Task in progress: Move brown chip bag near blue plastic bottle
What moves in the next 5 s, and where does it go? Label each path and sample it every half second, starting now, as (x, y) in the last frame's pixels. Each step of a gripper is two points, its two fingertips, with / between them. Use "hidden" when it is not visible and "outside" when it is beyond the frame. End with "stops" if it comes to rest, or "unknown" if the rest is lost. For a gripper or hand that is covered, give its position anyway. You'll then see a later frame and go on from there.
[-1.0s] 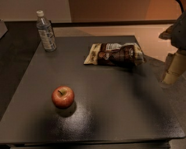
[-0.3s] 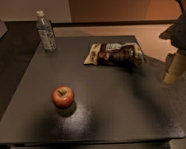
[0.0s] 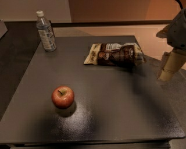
brown chip bag: (115, 54) (115, 54) (115, 54) (115, 54) (115, 54) (115, 54) (115, 55) (113, 55) (109, 55) (104, 52) (96, 49)
robot gripper: (160, 83)/(157, 36) (148, 74)/(146, 32) (137, 66)/(135, 28) (130, 62)/(129, 27) (129, 62)/(127, 30) (129, 64)/(127, 34) (130, 64)/(128, 40) (128, 62)/(127, 46) (124, 57)/(124, 49) (118, 50)/(117, 44) (109, 45)/(109, 40)

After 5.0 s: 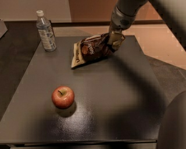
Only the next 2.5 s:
brown chip bag: (96, 49) (88, 47) (82, 45) (78, 44) (76, 45) (77, 47)
robot gripper: (109, 45)/(109, 40) (101, 42)/(101, 37) (94, 40)/(94, 35) (89, 39)/(89, 34) (87, 41)/(88, 34) (87, 44)/(88, 33)

